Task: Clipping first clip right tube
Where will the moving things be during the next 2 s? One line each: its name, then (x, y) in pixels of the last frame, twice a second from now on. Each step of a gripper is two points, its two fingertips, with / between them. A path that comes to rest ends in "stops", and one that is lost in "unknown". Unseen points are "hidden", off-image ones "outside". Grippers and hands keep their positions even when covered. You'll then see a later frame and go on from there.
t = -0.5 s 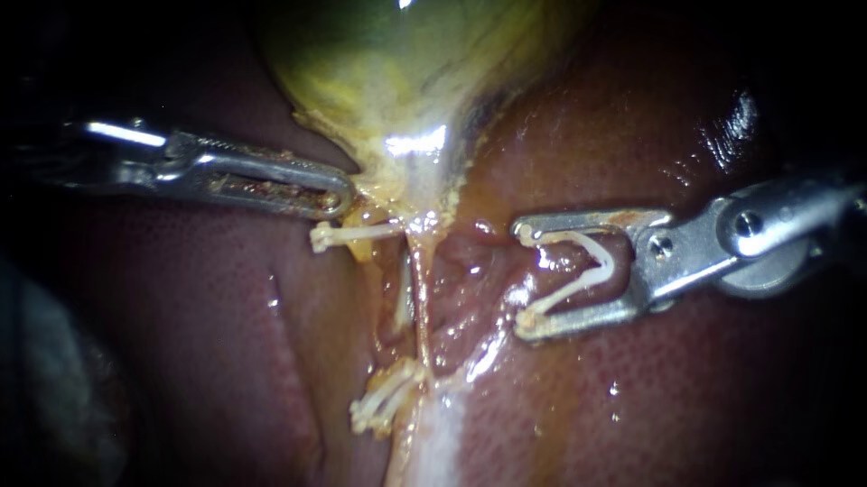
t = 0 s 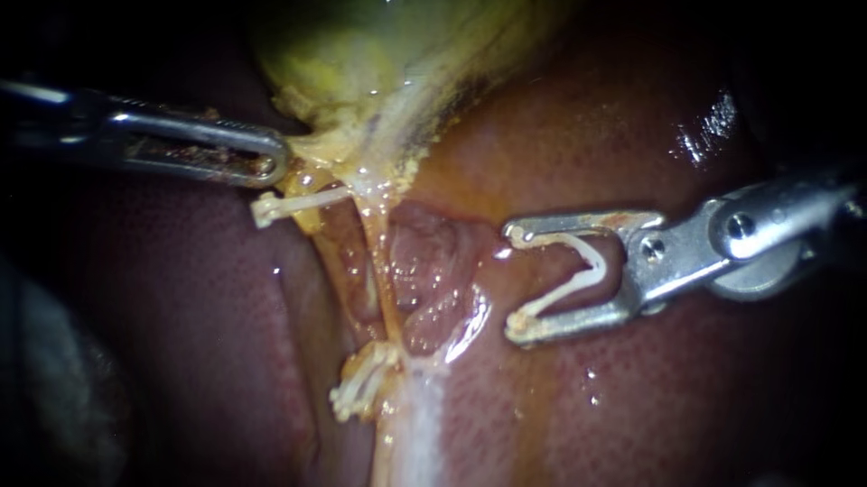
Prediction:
white surgical clip: (557, 283) (481, 313) (396, 335) (392, 367) (389, 398)
right gripper: (505, 230)/(509, 335) (436, 271)/(432, 363) (360, 298)/(344, 387) (349, 329)/(339, 416) (337, 361)/(335, 445)

